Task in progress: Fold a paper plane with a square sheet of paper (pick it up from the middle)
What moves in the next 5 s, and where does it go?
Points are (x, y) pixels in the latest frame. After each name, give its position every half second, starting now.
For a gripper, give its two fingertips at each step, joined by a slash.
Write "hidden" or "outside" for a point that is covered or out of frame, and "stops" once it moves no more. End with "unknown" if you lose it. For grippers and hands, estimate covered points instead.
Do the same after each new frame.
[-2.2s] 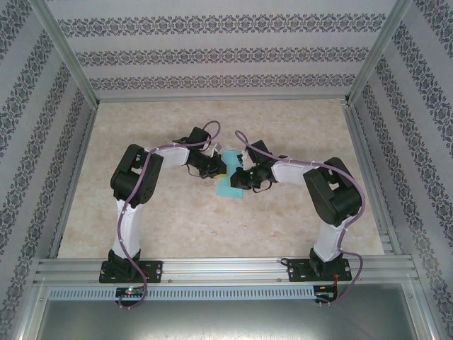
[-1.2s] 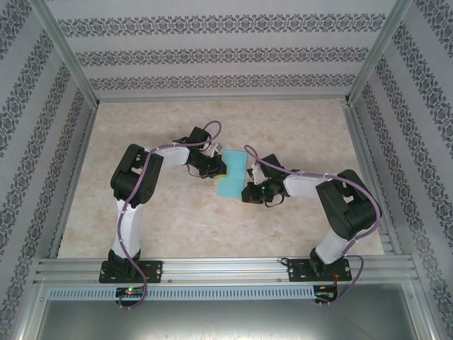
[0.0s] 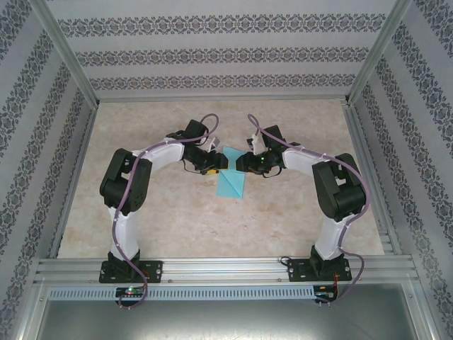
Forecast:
light blue paper sheet: (231, 172) (231, 172) (231, 173) (231, 171) (229, 165) (229, 163) (230, 161) (231, 161) (232, 158) (233, 154) (235, 152)
robot's left gripper: (218, 172)/(227, 169) (214, 177)/(224, 174) (216, 179)/(226, 175) (216, 177)/(227, 173) (219, 167)/(229, 161) (226, 158)/(232, 150) (230, 159)/(236, 153) (229, 164)/(233, 161) (230, 164)/(231, 164) (230, 161)/(231, 161) (233, 158)/(233, 157)
robot's right gripper: (236, 168)/(243, 170) (237, 173)/(244, 175) (235, 177)/(238, 178) (233, 173)/(233, 173) (230, 164)/(230, 164) (233, 159)/(233, 159) (235, 159)/(235, 159) (237, 160)/(237, 160) (237, 160)/(237, 160) (242, 158)/(248, 164) (235, 162)/(240, 170)

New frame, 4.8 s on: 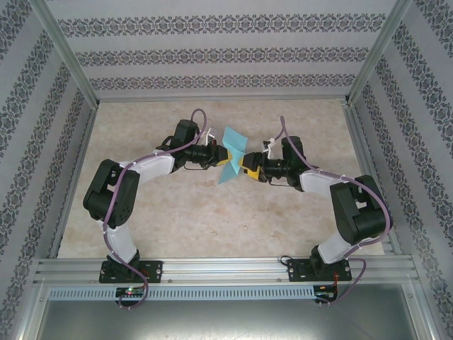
light blue paper sheet: (234, 153) (237, 149) (236, 151) (241, 152) (250, 159) (252, 172) (244, 179) (235, 178) stops
robot's left gripper: (231, 159)/(232, 158) (234, 157)/(235, 157) (233, 159)/(235, 158) (230, 163)/(236, 158) (220, 164)/(229, 159) (205, 176)/(215, 171) (195, 196)/(206, 191) (193, 196)/(205, 191) (208, 178)/(217, 174) (223, 173)/(231, 170) (224, 175)/(231, 172)
robot's right gripper: (239, 163)/(244, 171) (234, 161)/(237, 168) (235, 163)/(237, 166) (239, 168)/(239, 168) (261, 169)/(261, 169) (269, 181)/(270, 180) (235, 194)/(241, 191) (224, 194)/(234, 192) (234, 186)/(242, 186) (242, 189)/(251, 189) (248, 188)/(256, 189)

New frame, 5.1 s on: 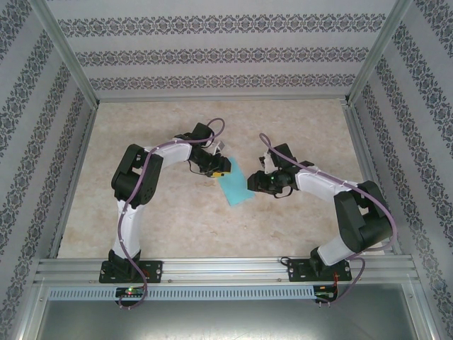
robot's right gripper: (249, 187)/(257, 189) (246, 192)/(254, 194) (242, 188)/(247, 190) (239, 189)/(239, 189) (233, 187)/(234, 187) (229, 186)/(229, 186) (229, 187)/(229, 187) (228, 188)/(229, 189) (226, 188)/(230, 189) stops

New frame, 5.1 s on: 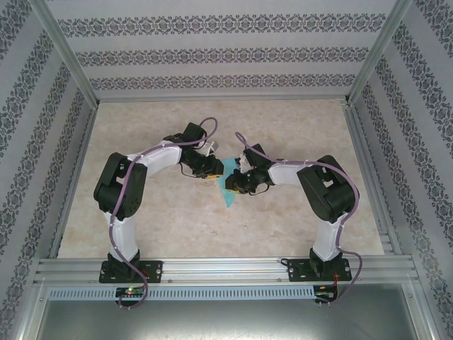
robot's left gripper: (219, 176)/(223, 175) (222, 183)/(224, 182) (223, 186)/(225, 186) (223, 189)/(226, 188) (224, 188)/(227, 188) (225, 187)/(227, 187) stops
robot's right gripper: (225, 188)/(228, 190) (227, 190)/(228, 190) (228, 190)/(228, 190) (229, 190)/(229, 190) (233, 183)/(236, 184) (237, 174)/(240, 175) (241, 178)/(243, 178) (242, 178)/(243, 178) (240, 177)/(241, 178) (238, 184)/(240, 185) (240, 187)/(241, 187)

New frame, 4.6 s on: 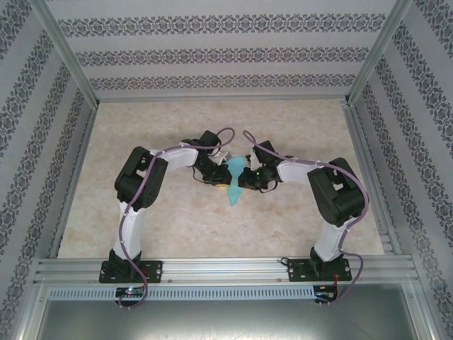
robot's right gripper: (240, 185)/(241, 186) (237, 187)/(237, 187) (234, 192)/(234, 192) (235, 197)/(235, 197) (230, 199)/(230, 199) (231, 205)/(231, 205) (233, 206)/(233, 206) (232, 200)/(232, 200) (235, 198)/(235, 198) (238, 187)/(238, 187) (245, 185)/(245, 185)

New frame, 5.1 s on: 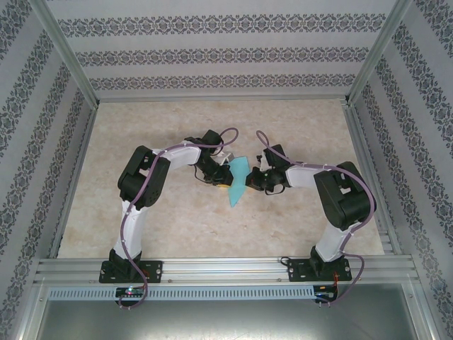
robot's left gripper: (229, 187)/(231, 187) (229, 187)/(231, 187) (229, 187)/(231, 187) (229, 187)/(231, 187) (229, 187)/(231, 187) (229, 187)/(231, 187) (229, 186)/(233, 186) (229, 178)/(234, 178) (224, 183)/(230, 184) (226, 183)/(231, 185) (224, 193)/(227, 194)
robot's right gripper: (247, 184)/(247, 184) (251, 180)/(251, 180) (248, 179)/(248, 179) (253, 179)/(253, 179) (242, 182)/(242, 182) (251, 180)/(251, 180) (252, 176)/(253, 176) (249, 180)/(253, 182) (247, 179)/(252, 182) stops

